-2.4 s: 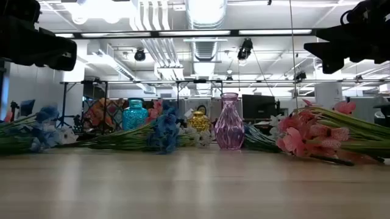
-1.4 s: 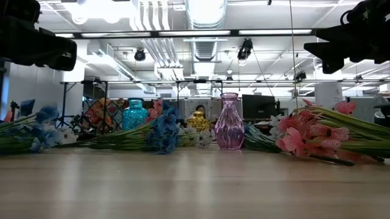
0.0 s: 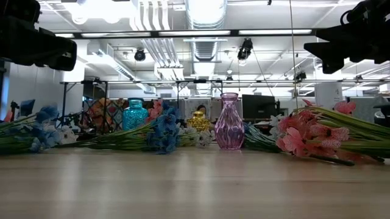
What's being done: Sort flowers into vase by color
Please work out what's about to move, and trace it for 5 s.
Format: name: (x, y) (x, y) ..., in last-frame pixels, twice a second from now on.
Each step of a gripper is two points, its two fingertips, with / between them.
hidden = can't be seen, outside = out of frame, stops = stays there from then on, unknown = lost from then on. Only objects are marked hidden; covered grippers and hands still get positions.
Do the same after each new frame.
robot's left gripper: (67, 47)/(67, 47) (67, 47)/(67, 47) outside outside outside (89, 38)/(89, 38) (70, 43)/(70, 43) (15, 84)/(15, 84) outside outside (2, 77)/(2, 77)
robot's right gripper: (315, 43)/(305, 53) (315, 43)/(305, 53) (313, 30)/(304, 46) (312, 28)/(303, 45) (312, 22)/(303, 40) (310, 28)/(302, 44) (308, 32)/(302, 47) (306, 39)/(301, 54) (307, 40)/(300, 54) (307, 40)/(301, 54) (308, 43)/(302, 58)

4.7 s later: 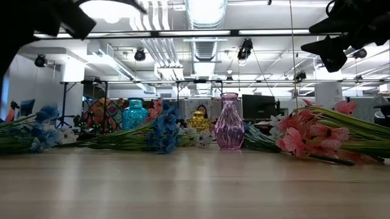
blue flower bunch: (29, 132) (29, 132) (29, 132) (30, 132) (30, 132) (30, 132) (32, 133) (33, 134) (44, 115) (57, 93) hidden
robot's left gripper: outside outside outside outside outside outside outside outside outside outside (91, 8)/(91, 8)
robot's right gripper: (307, 40)/(301, 55) (310, 42)/(303, 57) (315, 43)/(306, 57) (314, 43)/(306, 59) stops

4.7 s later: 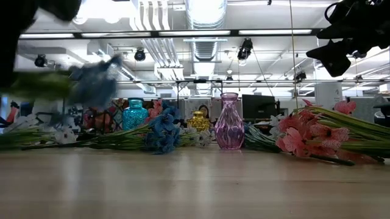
blue flower bunch: (61, 85) hidden hidden (216, 11) (220, 14) (220, 17) (222, 22) (239, 53) (244, 60) stops
robot's left gripper: (6, 83)/(6, 83) outside outside outside (219, 8)/(219, 8) (219, 19)/(219, 19) (219, 26)/(222, 24) (218, 36)/(226, 31) (207, 45)/(216, 42) (162, 43)/(166, 35) (138, 36)/(139, 24)
robot's right gripper: (316, 46)/(308, 61) (316, 45)/(307, 60) (312, 35)/(303, 50) (310, 31)/(301, 46) (310, 29)/(301, 45) (310, 29)/(301, 45) (310, 29)/(301, 45) (310, 29)/(301, 45) (311, 34)/(303, 50) (315, 49)/(310, 66) (332, 65)/(329, 85)

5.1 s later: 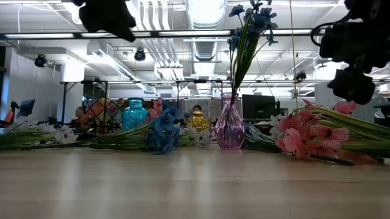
pink flower bunch: (336, 133) (336, 133) (336, 133) (336, 133) (336, 133) (336, 133) (334, 131) (331, 130) (329, 123) hidden hidden
robot's left gripper: (132, 41)/(133, 30) (114, 50)/(112, 43) (109, 45)/(110, 32) (108, 55)/(111, 43) (106, 56)/(109, 44) (95, 60)/(92, 54) (87, 40)/(83, 30) (91, 37)/(89, 27) (91, 37)/(89, 27) (89, 42)/(86, 35) (79, 53)/(74, 54)
robot's right gripper: (337, 67)/(334, 88) (367, 78)/(366, 94) outside outside outside outside outside outside outside outside/(389, 32) outside

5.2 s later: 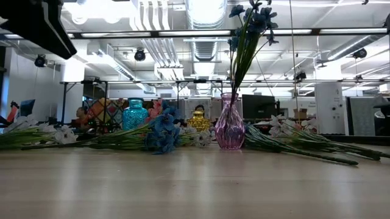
pink flower bunch: hidden (173, 18) (154, 20) (144, 21) (167, 16) (183, 7) (174, 12) (171, 11) (173, 15) (169, 18) (153, 20)
robot's left gripper: (74, 54)/(69, 59) (58, 59)/(50, 64) (50, 71)/(43, 77) (65, 24)/(59, 26) outside outside outside outside outside outside (145, 6)/(145, 6)

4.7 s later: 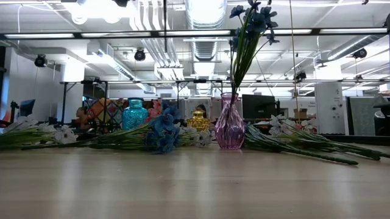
pink flower bunch: (165, 18) (144, 21) (139, 28) (141, 35) (147, 52) (153, 66) (152, 60) stops
robot's left gripper: outside (142, 20)/(142, 20) (142, 49)/(142, 49) (142, 61)/(142, 61) (141, 67)/(143, 67) (138, 72)/(142, 71) (123, 68)/(127, 67) (121, 57)/(124, 54) (111, 33)/(110, 26) (98, 26)/(93, 17) (64, 23)/(52, 11)
robot's right gripper: outside outside outside outside outside outside outside outside outside outside/(316, 3) (332, 35)/(339, 44)

